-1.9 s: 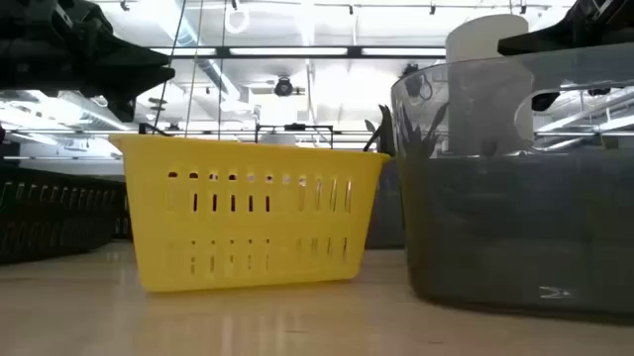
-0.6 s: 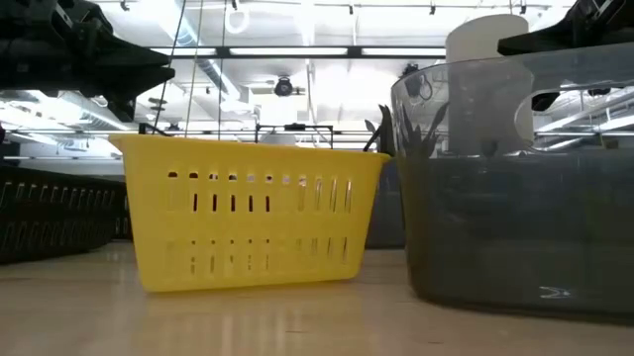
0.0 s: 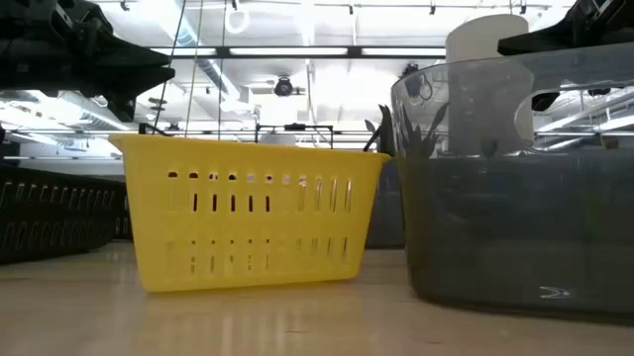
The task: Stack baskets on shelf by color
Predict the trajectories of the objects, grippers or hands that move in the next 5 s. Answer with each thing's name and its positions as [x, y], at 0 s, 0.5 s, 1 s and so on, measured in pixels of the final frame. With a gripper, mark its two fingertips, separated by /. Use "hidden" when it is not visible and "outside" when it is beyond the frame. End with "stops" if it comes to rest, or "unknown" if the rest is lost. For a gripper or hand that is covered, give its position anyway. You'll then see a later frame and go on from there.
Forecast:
black slotted basket: [52, 214] [52, 214] [52, 214] [52, 214] [52, 214] [52, 214] [52, 214] [52, 214] [49, 214] [38, 214] [31, 214]
robot's left gripper: [175, 74]/[169, 62] [174, 59]/[168, 46] [139, 66]/[124, 50] [22, 91]/outside outside outside outside [18, 156]/outside [27, 186]/outside [28, 201]/[3, 195] outside

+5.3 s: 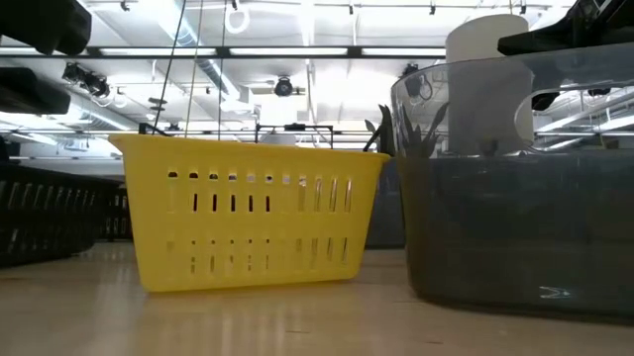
black slotted basket: [40, 214] [44, 214] [55, 214] [72, 164] [88, 115] [89, 136] [86, 175] [84, 206] [84, 206] [86, 200] [74, 174]
black slotted basket: [85, 213] [85, 213] [85, 213] [85, 213] [85, 213] [85, 213] [84, 213] [83, 213] [82, 213] [85, 206] [74, 180]
robot's left gripper: outside outside outside outside [62, 85]/[59, 85] [112, 144]/[111, 145] [115, 169]/[111, 173] [105, 172]/[84, 184] [101, 195]/[81, 204] [82, 212]/[80, 212] [85, 164]/[84, 165]

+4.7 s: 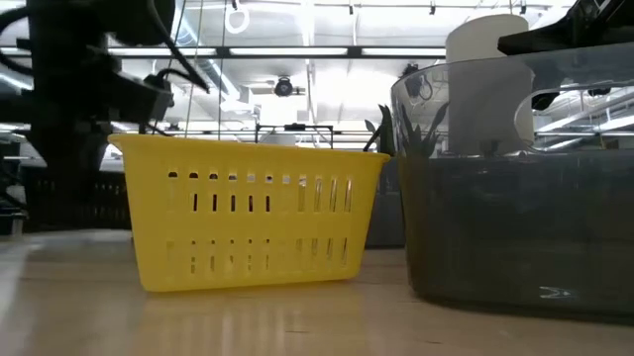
black slotted basket: [87, 196] [64, 159] [139, 146] [205, 139] [233, 152] [233, 178] [227, 191] [202, 201] [182, 205] stops
black slotted basket: [87, 202] [64, 166] [139, 152] [205, 145] [234, 157] [234, 183] [228, 197] [202, 206] [182, 210] stops
robot's left gripper: [84, 199]/[82, 200] [66, 164]/[65, 164] [127, 133]/[126, 133] [212, 146]/[211, 146] [229, 163]/[228, 163] [224, 184]/[219, 186] [228, 182]/[219, 187] [168, 217]/[148, 225] [122, 199]/[110, 200] [125, 181]/[113, 182] [141, 152]/[112, 156]

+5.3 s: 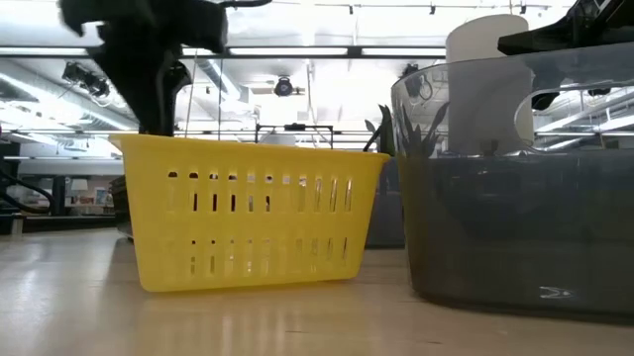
black slotted basket: [179, 206] [179, 206] [180, 205] [183, 205] [186, 204] [178, 189] [169, 174] [162, 162] hidden hidden hidden
black slotted basket: [179, 211] [179, 211] [180, 210] [183, 209] [186, 209] [178, 194] [169, 179] [162, 167] hidden hidden hidden
robot's left gripper: [172, 143]/[163, 139] [197, 153]/[198, 149] [201, 192]/[200, 192] [184, 225]/[184, 226] [174, 225]/[174, 225] [145, 194]/[145, 194] [134, 175]/[133, 175] [144, 174]/[143, 174] [176, 178]/[176, 179] [185, 184]/[184, 185] [185, 186]/[184, 186]

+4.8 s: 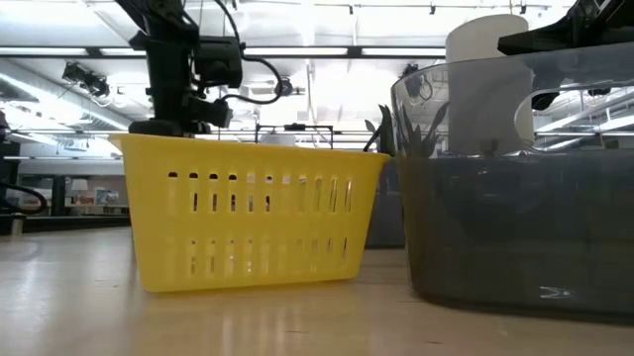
robot's left gripper: [186, 185]/[185, 186] [184, 186]/[184, 187] [169, 195]/[165, 197] [176, 190]/[168, 197] [185, 184]/[173, 193] [196, 157]/[185, 164] [205, 145]/[196, 146] [224, 116]/[219, 107] [271, 83]/[270, 67] [291, 87]/[285, 67] [350, 46]/[329, 33]

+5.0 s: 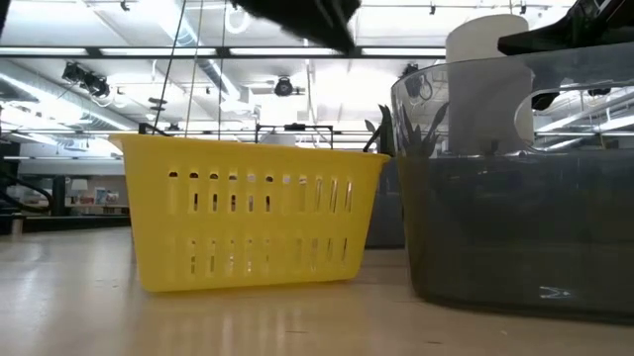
translucent grey bin: [530, 186] [530, 186] [530, 186] [530, 186] [530, 186] [523, 161] [506, 99] [489, 37] [454, 52] [415, 86] [390, 115]
translucent grey bin: [438, 203] [438, 203] [438, 203] [438, 203] [438, 203] [438, 203] [438, 203] [438, 203] [438, 203] [438, 203] [424, 203]
robot's left gripper: [350, 46]/[329, 33] [387, 30]/[358, 48] [406, 77]/[376, 93] [403, 118]/[364, 142] [421, 141]/[372, 170] [422, 171]/[392, 187] [418, 173]/[417, 173] [453, 26]/[453, 26] [392, 56]/[392, 56] [392, 52]/[392, 52] [386, 105]/[386, 104]

